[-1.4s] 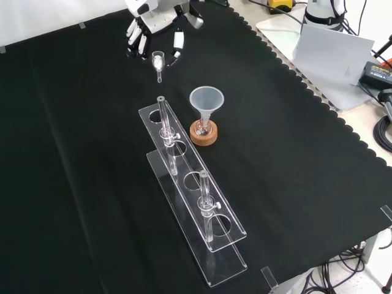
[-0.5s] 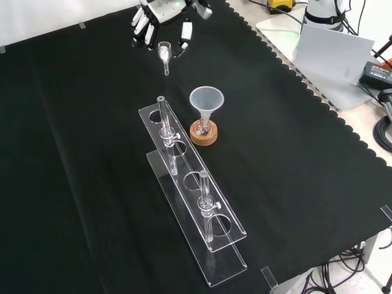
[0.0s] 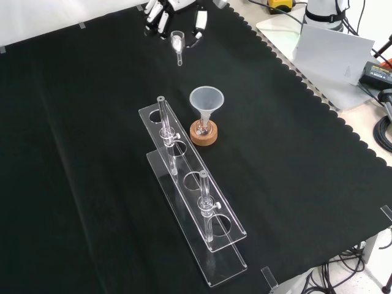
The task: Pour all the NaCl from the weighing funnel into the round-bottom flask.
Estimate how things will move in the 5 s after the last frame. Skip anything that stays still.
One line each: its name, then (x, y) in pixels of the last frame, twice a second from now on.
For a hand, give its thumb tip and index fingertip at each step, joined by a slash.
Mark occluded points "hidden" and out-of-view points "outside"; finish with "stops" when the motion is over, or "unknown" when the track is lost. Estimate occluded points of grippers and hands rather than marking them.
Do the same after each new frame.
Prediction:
glass weighing funnel: (178, 45) (187, 49) (195, 52) (200, 58) (202, 66) (202, 70) (201, 69) stops
five-fingered robot hand: (187, 47)/(165, 39) (195, 50)/(174, 43) (204, 54)/(182, 47) (208, 59)/(187, 53) (211, 66)/(189, 62) (211, 69)/(189, 66) (209, 69)/(188, 66) (209, 67)/(187, 65) stops

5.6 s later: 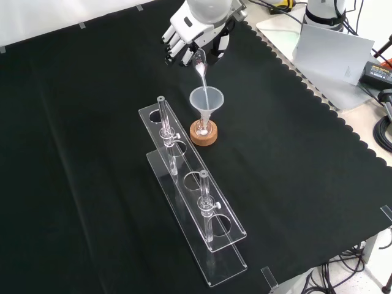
glass weighing funnel: (200, 65) (200, 66) (202, 66) (202, 66) (202, 66) (201, 66) (201, 66) (200, 66) (197, 66) (193, 61) (191, 61)
five-fingered robot hand: (209, 64)/(187, 64) (209, 64)/(187, 66) (211, 63)/(187, 66) (211, 63)/(187, 66) (211, 63)/(187, 66) (211, 63)/(186, 67) (210, 63)/(186, 66) (209, 64)/(185, 66) (206, 64)/(183, 64) (203, 61)/(179, 60) (201, 60)/(177, 59)

